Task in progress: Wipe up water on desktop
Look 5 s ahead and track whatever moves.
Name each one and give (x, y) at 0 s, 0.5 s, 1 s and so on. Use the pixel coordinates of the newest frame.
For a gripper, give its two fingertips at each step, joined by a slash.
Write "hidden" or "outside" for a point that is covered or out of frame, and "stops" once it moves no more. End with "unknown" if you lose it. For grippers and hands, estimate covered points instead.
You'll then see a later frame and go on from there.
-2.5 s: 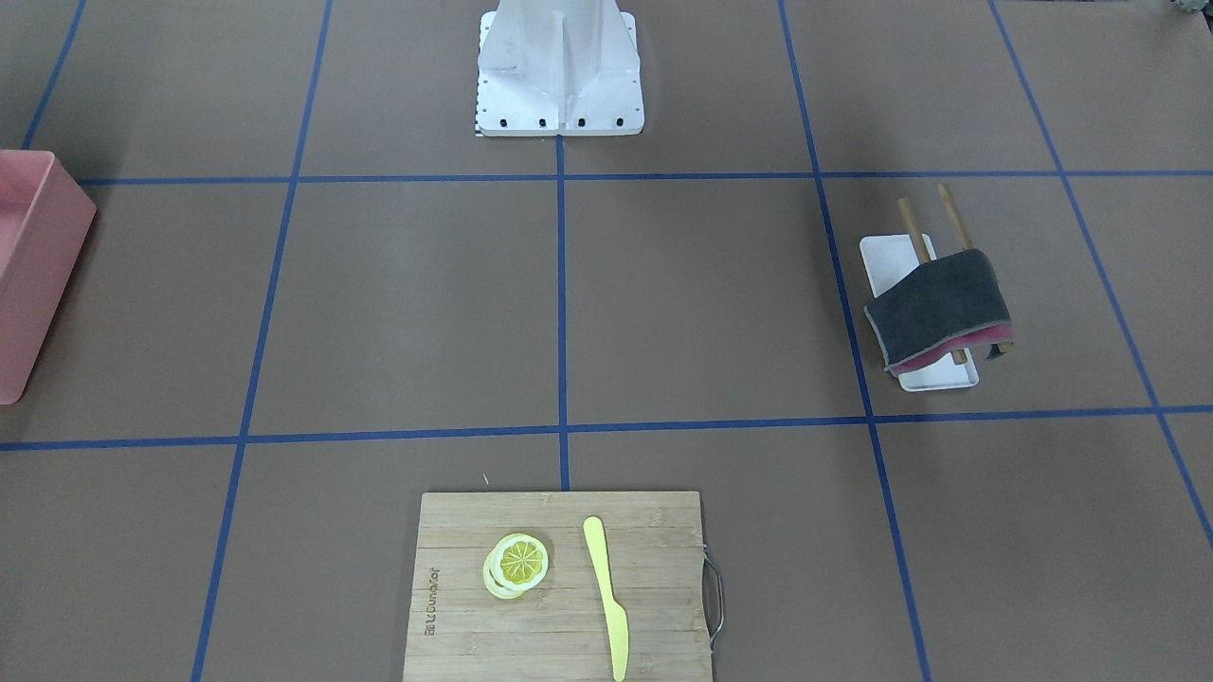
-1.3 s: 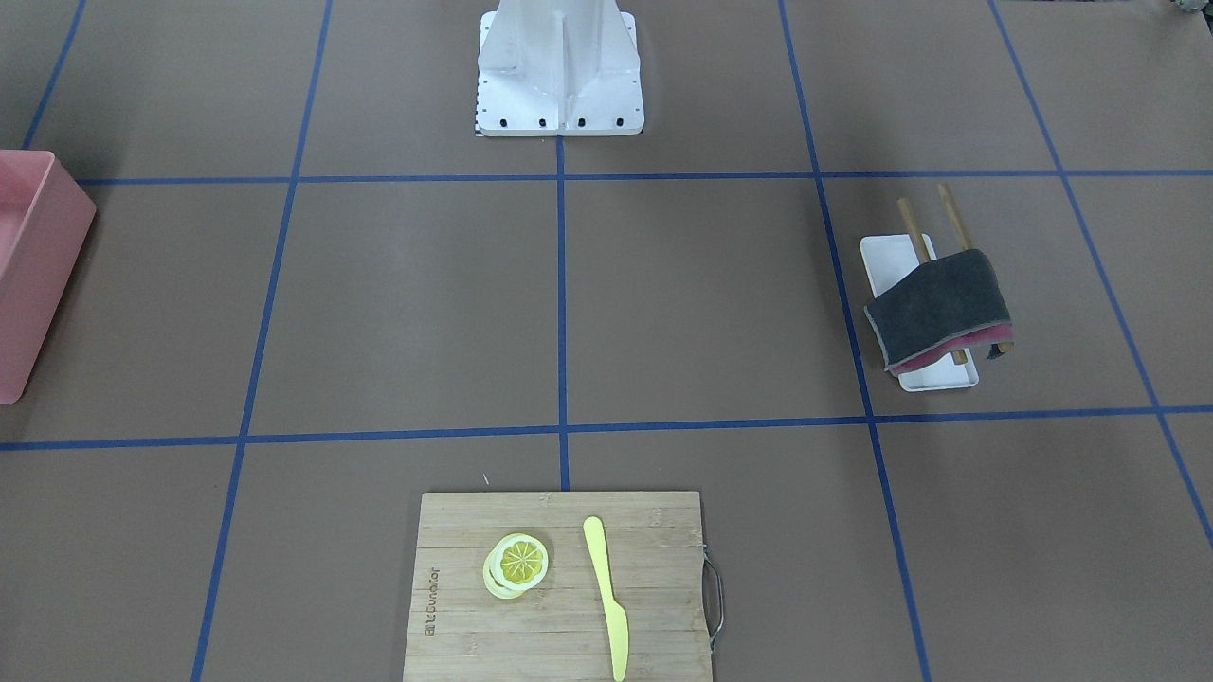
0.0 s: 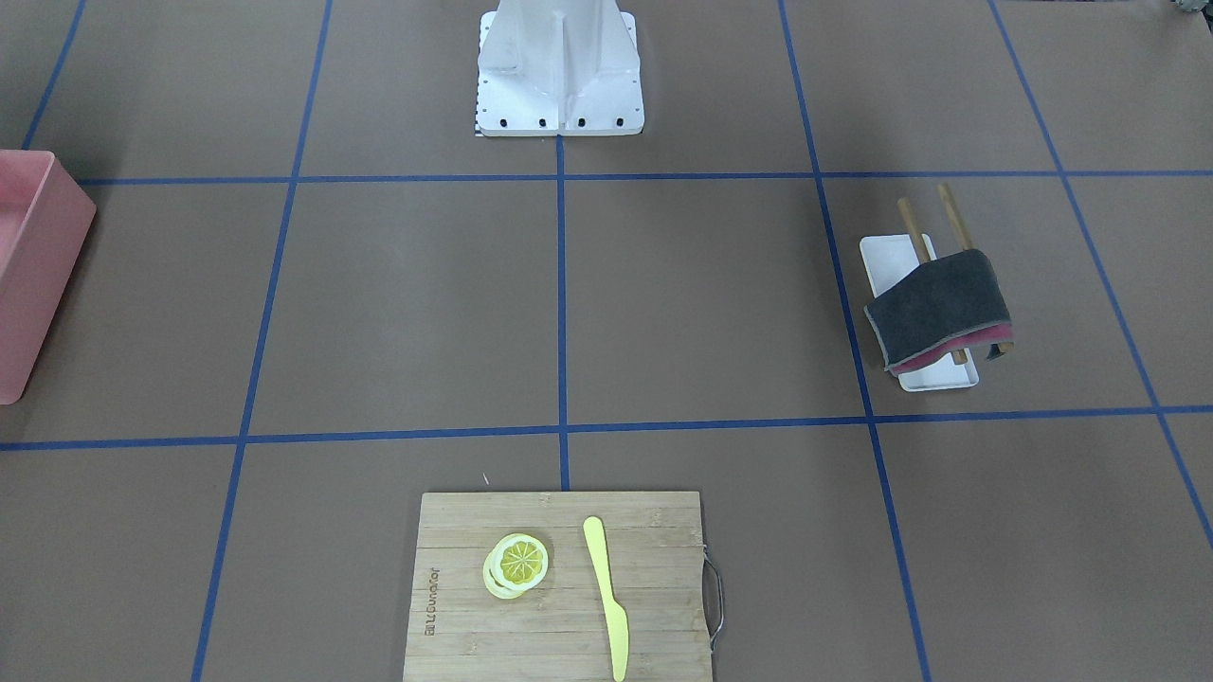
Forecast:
robot's left gripper: outside outside outside outside outside (1171, 252)/(1127, 262) (1060, 275)/(1015, 286) (1024, 279)/(980, 288) (1011, 286)/(977, 292) (996, 292)/(981, 295) (991, 293)/(984, 294)

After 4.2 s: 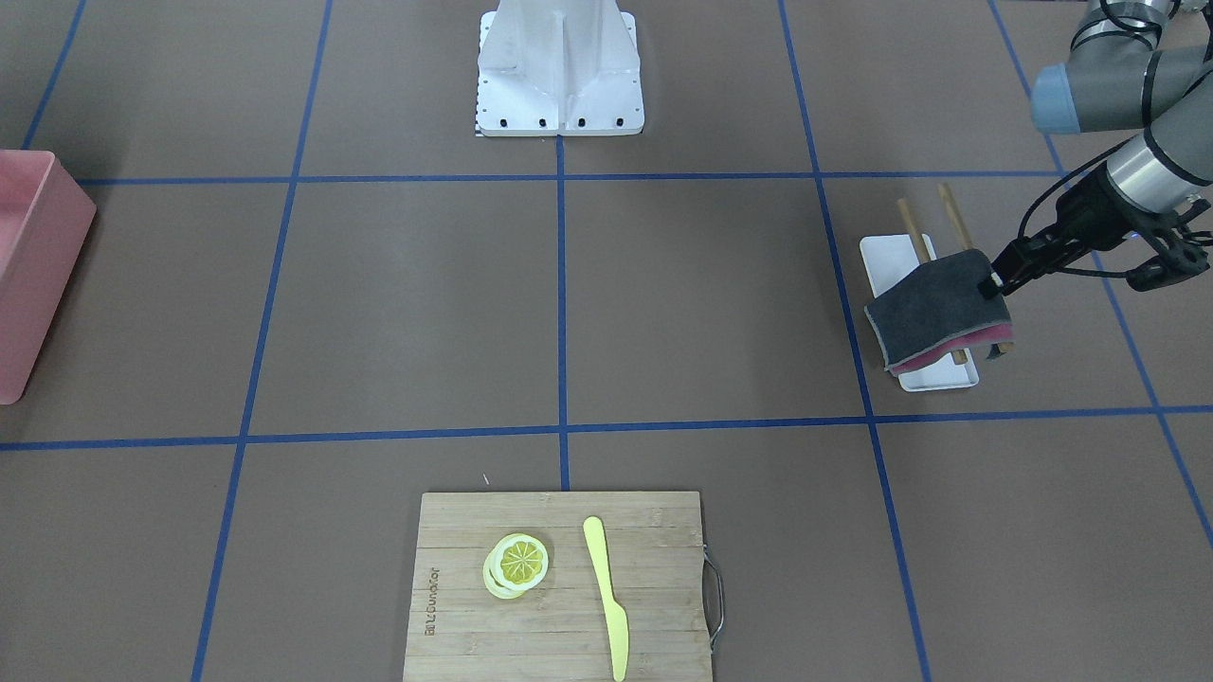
grey and pink cloth: (938, 311) (936, 309) (935, 307) (938, 300) (948, 295) (959, 290) (952, 287) (815, 295) (677, 304) (595, 292) (542, 285)
robot's left gripper: (1001, 289)/(980, 293) (994, 292)/(982, 295) (987, 291)/(986, 292) (1004, 279)/(1003, 279) (1079, 246)/(1078, 246) (1078, 242)/(1078, 242) (1005, 274)/(1005, 275) (830, 307)/(830, 308) (699, 289)/(698, 290) (607, 272)/(607, 274) (541, 266)/(540, 267)
robot's right gripper: outside outside outside outside outside outside outside (86, 225)/(3, 284) (316, 211)/(249, 276) (426, 196)/(368, 259) (466, 192)/(413, 252)

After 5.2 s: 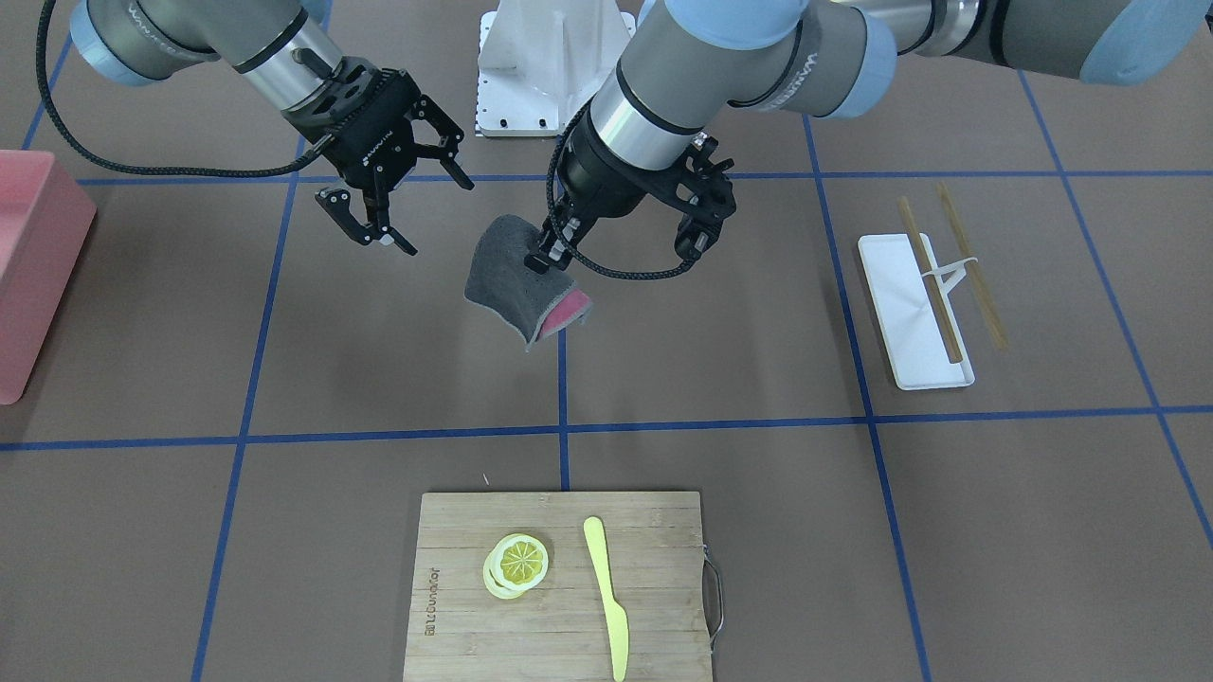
grey and pink cloth: (523, 282) (503, 259) (487, 243) (483, 243) (483, 245) (483, 246) (485, 248) (466, 262) (366, 299) (260, 334) (153, 368)
robot's left gripper: (530, 258)/(529, 260) (503, 232)/(502, 234) (497, 227)/(497, 228) (489, 219)/(488, 221) (492, 221)/(491, 223) (498, 225)/(497, 226) (500, 225)/(499, 226) (542, 219)/(516, 249) (654, 225)/(608, 270) (790, 247)/(734, 282) (876, 258)/(812, 283)
robot's right gripper: (471, 192)/(419, 251) (475, 192)/(423, 251) (472, 208)/(440, 244) (468, 217)/(449, 239) (464, 221)/(451, 236) (459, 226)/(452, 234) (457, 228)/(456, 230) (443, 238)/(442, 240) (340, 270)/(338, 271) (189, 315)/(187, 316) (106, 349)/(103, 350)

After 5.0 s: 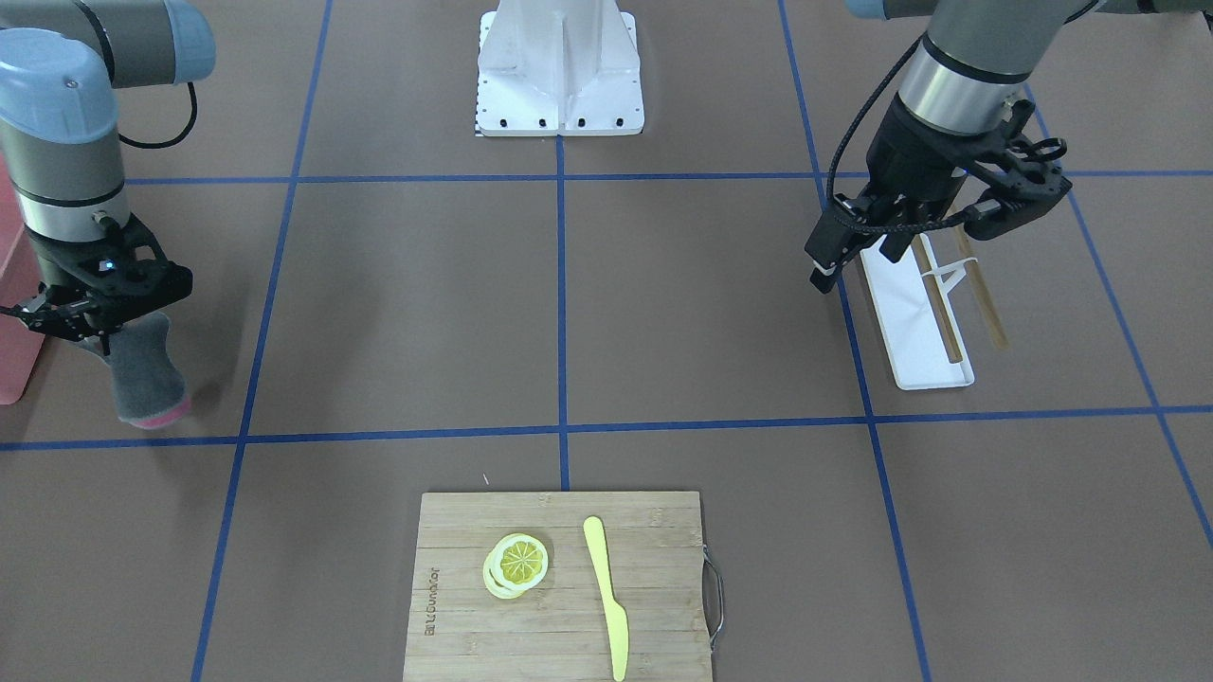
grey and pink cloth: (144, 371) (187, 356) (226, 335) (263, 303) (317, 276) (343, 265) (277, 308) (200, 369) (195, 367) (220, 338) (265, 259)
robot's left gripper: (882, 258)/(817, 284) (990, 251)/(913, 274) (1085, 253)/(996, 268) (1136, 259)/(1042, 278) (1176, 250)/(1083, 270) (1210, 221)/(1121, 234) outside/(1140, 226) outside/(1144, 230) outside/(1152, 235) outside/(1159, 239) outside/(1168, 240)
robot's right gripper: (110, 349)/(108, 350) (178, 339)/(176, 340) (257, 296)/(255, 297) (344, 220)/(343, 221) (372, 200)/(371, 200) (316, 251)/(315, 251) (215, 315)/(214, 315) (122, 379)/(120, 380) (138, 378)/(136, 379) (188, 294)/(187, 295) (240, 215)/(238, 216)

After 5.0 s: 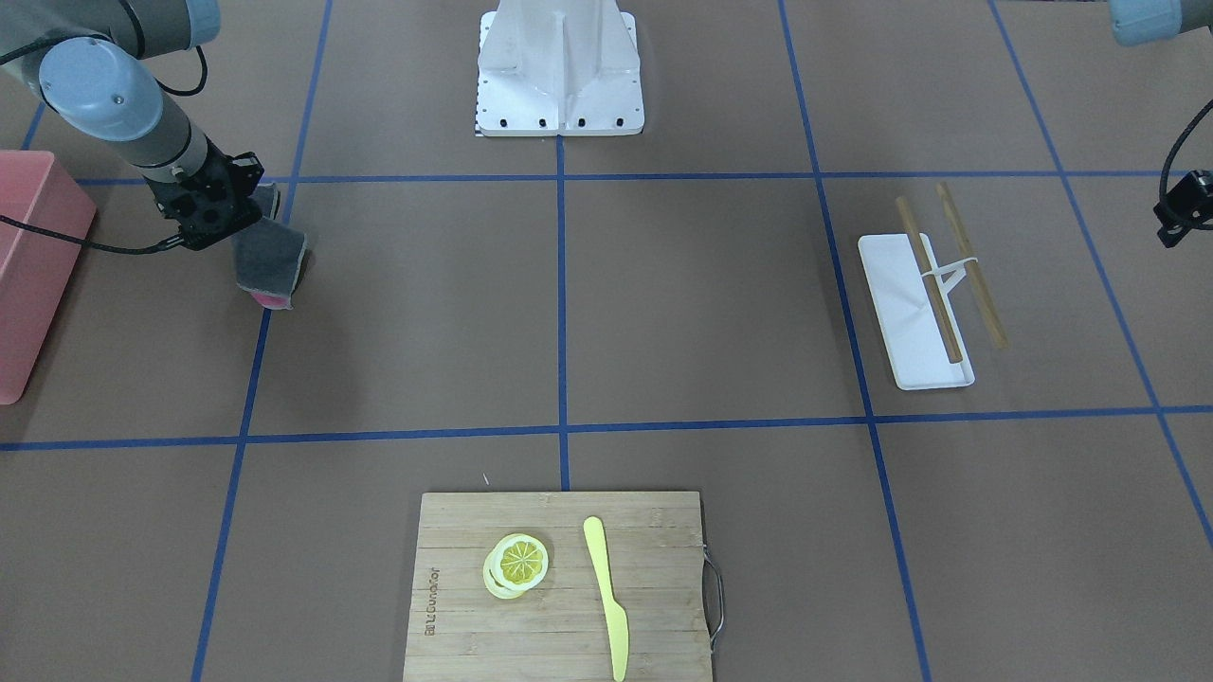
grey and pink cloth: (269, 252) (246, 291) (224, 330) (166, 375) (97, 422) hidden hidden hidden hidden (2, 246) (2, 246)
robot's left gripper: outside/(1168, 240) outside/(1176, 238) outside/(1188, 237) outside outside outside outside outside outside outside outside
robot's right gripper: (242, 213)/(241, 214) (231, 248)/(230, 249) (171, 329)/(169, 330) (156, 398)/(154, 399) (71, 420)/(69, 421) outside outside outside outside outside outside

